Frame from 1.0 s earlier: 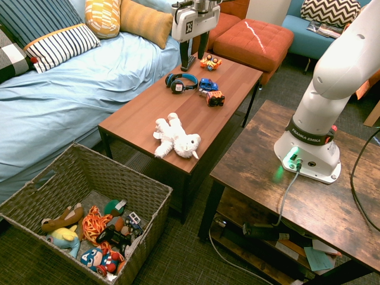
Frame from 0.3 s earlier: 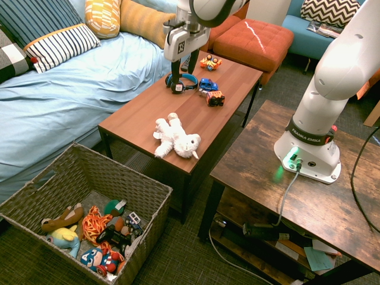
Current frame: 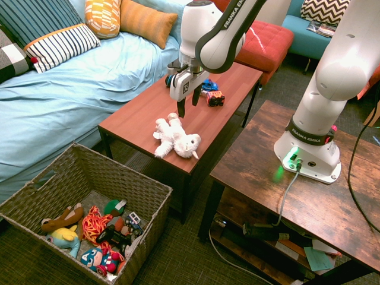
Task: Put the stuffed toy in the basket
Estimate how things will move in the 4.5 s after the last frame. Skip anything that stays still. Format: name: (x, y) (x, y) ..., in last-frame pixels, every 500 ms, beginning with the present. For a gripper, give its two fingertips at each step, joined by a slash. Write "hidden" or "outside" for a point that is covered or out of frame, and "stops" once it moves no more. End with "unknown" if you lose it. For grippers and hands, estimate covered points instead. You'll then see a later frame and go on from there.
white stuffed lamb: (176, 138) (176, 138) (176, 138) (176, 138) (174, 140) (157, 134) (114, 140) (95, 174) (93, 189) (93, 199)
gripper: (191, 97)/(180, 107) (190, 115)/(179, 126) (187, 133)/(175, 144) (185, 137)/(172, 147) (181, 140)/(174, 146) (164, 136)/(161, 138) (122, 135)/(119, 137) (98, 174)/(96, 177) (97, 185)/(95, 188) (100, 183)/(93, 190)

